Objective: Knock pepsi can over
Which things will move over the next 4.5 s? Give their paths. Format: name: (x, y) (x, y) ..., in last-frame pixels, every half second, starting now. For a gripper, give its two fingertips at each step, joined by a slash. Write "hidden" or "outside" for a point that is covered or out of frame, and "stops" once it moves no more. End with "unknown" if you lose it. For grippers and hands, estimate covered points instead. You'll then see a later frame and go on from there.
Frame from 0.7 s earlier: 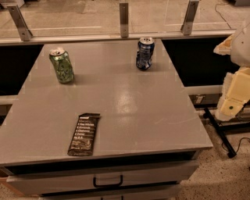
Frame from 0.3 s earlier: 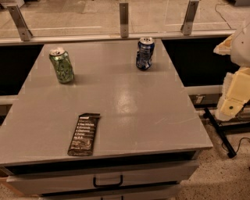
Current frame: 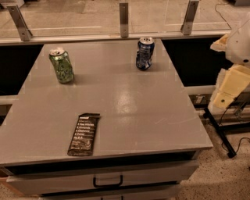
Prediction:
blue Pepsi can: (145, 54) (145, 54) (145, 54) (145, 54) (143, 54) (133, 60) (107, 76) (107, 77) (107, 79) (106, 80)
robot gripper: (212, 111)/(212, 47) (191, 90)/(199, 40) (168, 77)/(180, 37) (155, 72)/(169, 39) (145, 71)/(157, 39) (135, 74)/(143, 39) (127, 80)/(127, 39) (143, 69)/(149, 24) (159, 58)/(171, 10) (170, 51)/(185, 0)

